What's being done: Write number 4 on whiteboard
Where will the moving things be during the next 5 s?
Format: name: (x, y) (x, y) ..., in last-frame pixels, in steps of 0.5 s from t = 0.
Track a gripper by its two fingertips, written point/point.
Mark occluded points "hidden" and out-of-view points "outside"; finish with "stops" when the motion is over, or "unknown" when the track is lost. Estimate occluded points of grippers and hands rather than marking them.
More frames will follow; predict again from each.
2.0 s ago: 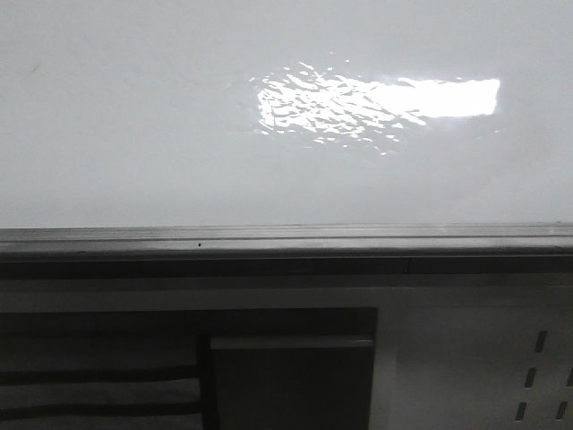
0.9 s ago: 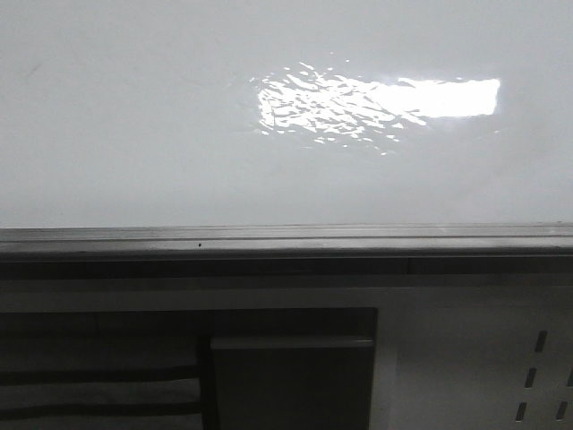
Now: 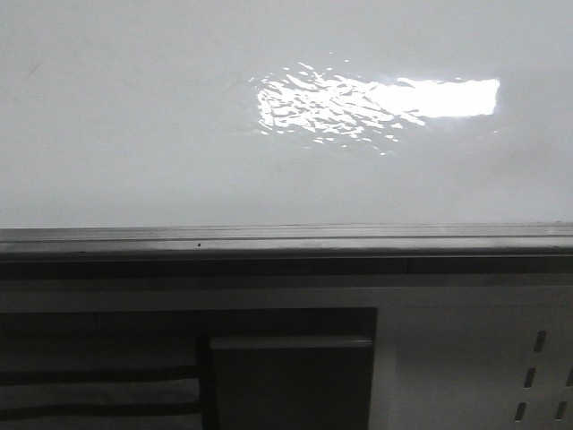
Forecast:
marker wrapped in tape with red magnet: hidden hidden hidden hidden hidden hidden hidden hidden (48, 29) (167, 35) (256, 23)
left gripper: outside outside outside outside outside outside outside outside outside (125, 127)/(119, 82) (208, 114)/(208, 74)

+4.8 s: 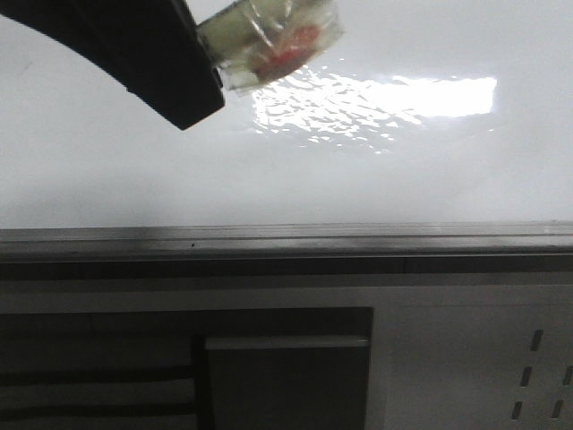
marker wrapped in tape with red magnet: (252, 23) (262, 22) (271, 22) (336, 18) (415, 13) (494, 8) (416, 14) (339, 18) (337, 46) (354, 41) (364, 31)
left gripper: (204, 116)/(204, 76) (214, 111)/(214, 71) (224, 105)/(224, 66) outside outside outside outside outside outside outside outside
right gripper: outside outside outside outside outside outside (406, 2)/(429, 13) (340, 10)/(364, 23) (332, 43)/(356, 52) (349, 37)/(375, 46) (359, 30)/(385, 38)

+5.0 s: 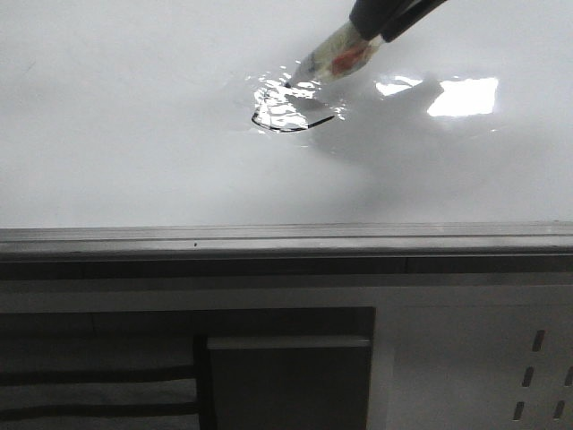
marker wrapped in tape with red magnet: (364, 31) (355, 11) (365, 14) (369, 16) (370, 17) (269, 16) (98, 13) (13, 47) (1, 60) stops
left gripper: outside outside (283, 97)/(272, 54) (349, 108)/(329, 68) (343, 97)/(323, 58) (246, 81)/(226, 45) (88, 63)/(69, 31) outside outside outside outside
right gripper: (359, 30)/(385, 38) (372, 1)/(391, 7) outside outside outside outside outside outside outside outside outside

